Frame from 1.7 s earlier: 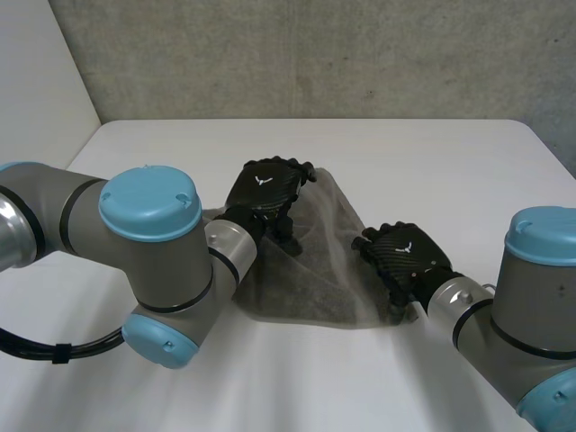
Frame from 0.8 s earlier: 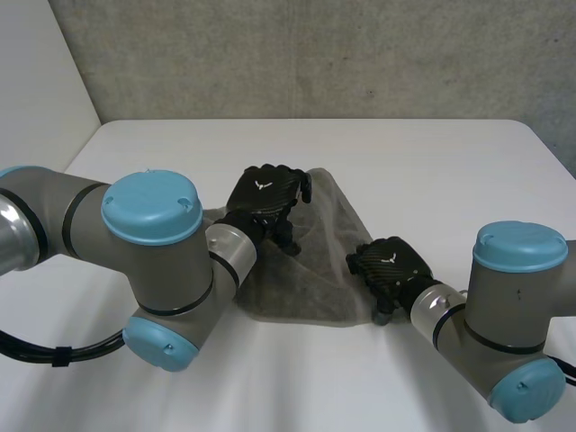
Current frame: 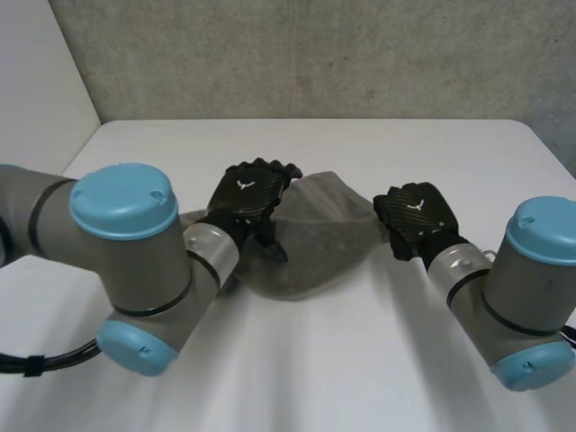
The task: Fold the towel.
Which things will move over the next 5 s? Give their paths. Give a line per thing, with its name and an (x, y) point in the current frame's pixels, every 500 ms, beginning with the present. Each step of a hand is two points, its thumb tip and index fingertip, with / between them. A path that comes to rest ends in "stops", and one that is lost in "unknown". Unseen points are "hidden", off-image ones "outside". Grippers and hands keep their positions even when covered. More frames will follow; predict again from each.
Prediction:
gray towel: (279, 236) (285, 236) (288, 234) (287, 231) (291, 187) (297, 117) (303, 46) (297, 72) (283, 163) (269, 228) (257, 248)
left hand: (283, 259)/(300, 175) (244, 305)/(259, 255) (208, 291)/(218, 263) (188, 262)/(197, 243) outside outside outside outside outside (129, 219)/(146, 195) (157, 247)/(189, 203)
right hand: (396, 251)/(380, 219) (425, 243)/(412, 214) (433, 248)/(420, 219) (431, 256)/(417, 226) outside outside outside outside outside (437, 231)/(410, 200) (440, 249)/(409, 220)

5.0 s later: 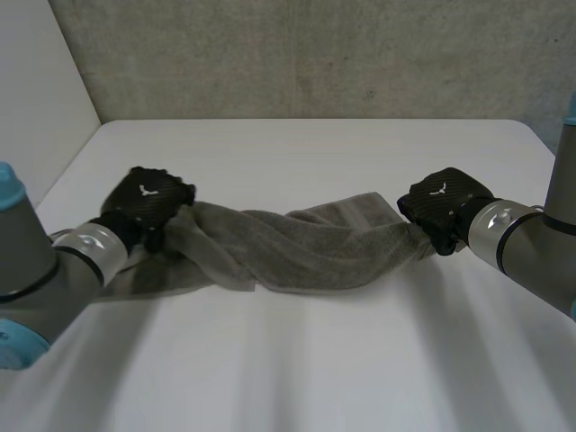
gray towel: (257, 248) (262, 247) (267, 245) (268, 245) (286, 218) (304, 221) (304, 181) (297, 127) (305, 221) (312, 239) (315, 244)
left hand: (157, 247)/(189, 203) (185, 269)/(213, 225) (213, 291)/(236, 246) (222, 271)/(240, 249) (178, 186)/(192, 161) (146, 152)/(156, 124) (137, 123)/(145, 102) (132, 108)/(141, 87) (129, 225)/(141, 202) (111, 214)/(125, 189) (147, 211)/(155, 188)
right hand: (440, 249)/(409, 220) (433, 260)/(402, 229) (426, 270)/(394, 239) (423, 278)/(390, 248) (486, 175)/(459, 141) (507, 134)/(480, 102) (469, 131)/(445, 107) (465, 131)/(445, 104) (488, 255)/(456, 226) (527, 244)/(494, 219) (487, 234)/(462, 212)

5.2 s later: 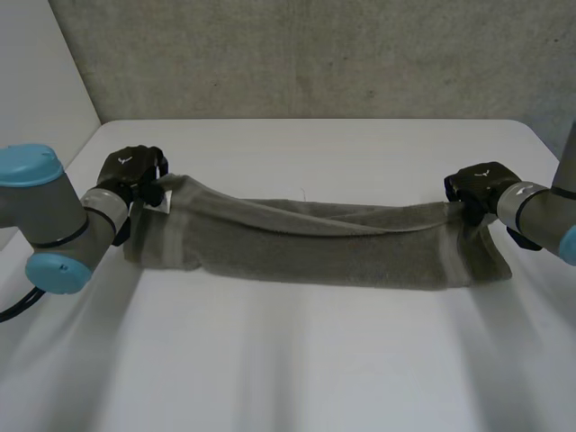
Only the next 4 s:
gray towel: (315, 239) (319, 241) (319, 241) (322, 241) (343, 243) (368, 256) (328, 258) (322, 264) (311, 270)
left hand: (158, 200)/(164, 176) (168, 209)/(170, 137) (162, 236)/(178, 167) (160, 255)/(184, 187) (162, 255)/(184, 185) (172, 235)/(193, 162) (207, 240)/(231, 164) (238, 253)/(267, 175) (234, 247)/(262, 168)
right hand: (471, 220)/(452, 200) (484, 198)/(468, 133) (482, 259)/(460, 202) (489, 292)/(465, 248) (514, 251)/(496, 226) (455, 194)/(435, 163) (343, 281)/(302, 224) (415, 305)/(385, 252) (371, 264)/(343, 230)

